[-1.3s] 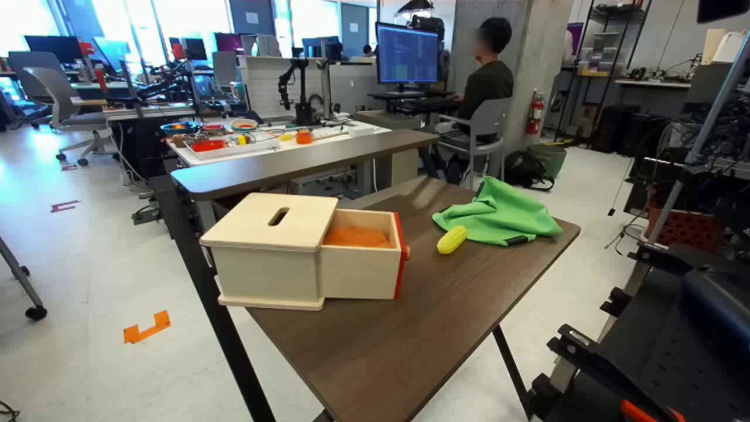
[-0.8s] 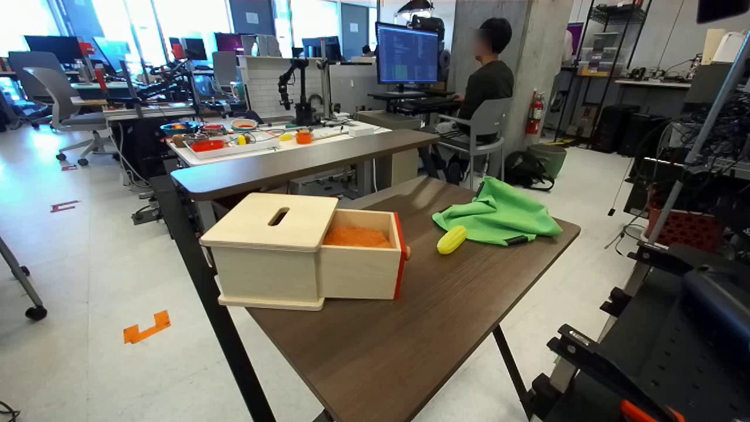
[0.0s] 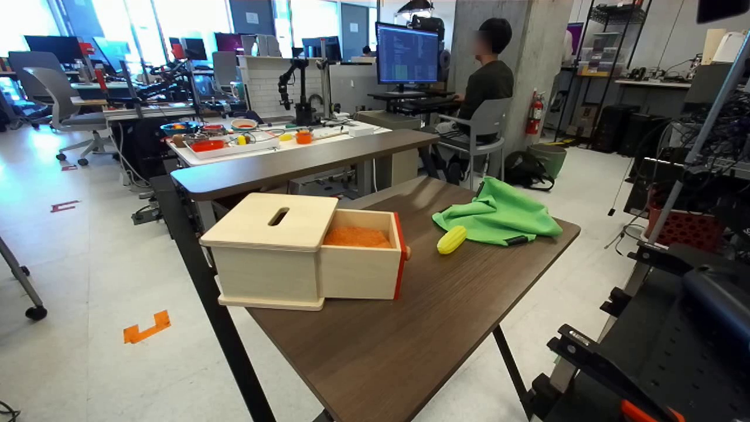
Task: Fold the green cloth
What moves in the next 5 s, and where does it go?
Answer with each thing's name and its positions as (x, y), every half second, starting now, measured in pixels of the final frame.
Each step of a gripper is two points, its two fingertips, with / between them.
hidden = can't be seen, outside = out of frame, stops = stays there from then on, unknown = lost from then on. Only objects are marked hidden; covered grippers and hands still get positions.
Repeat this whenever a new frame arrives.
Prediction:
yellow toy corn: (451, 239) (451, 239) (451, 239) (451, 239) (451, 239) (451, 239) (451, 239) (451, 239) (449, 241) (440, 243) (414, 236)
gripper: outside/(727, 16) (713, 27)/(665, 43) (569, 122)/(549, 138) (556, 160)/(549, 178) (547, 163)/(550, 189) (518, 211)/(528, 238) (519, 230)/(529, 253) (516, 237)/(523, 254) (516, 251)/(518, 254) (508, 254)/(510, 257) (503, 206)/(504, 208)

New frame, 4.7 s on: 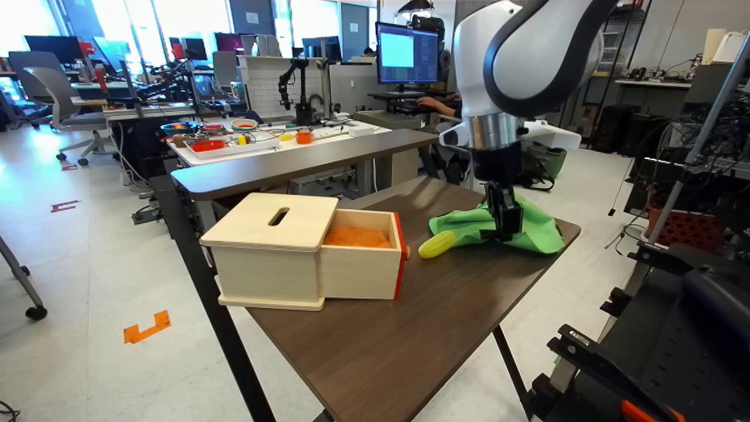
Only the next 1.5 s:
yellow toy corn: (437, 244) (407, 234) stops
gripper: (505, 239)/(506, 242) (508, 198)/(508, 200) (513, 210)/(513, 212) (511, 215)/(510, 221)

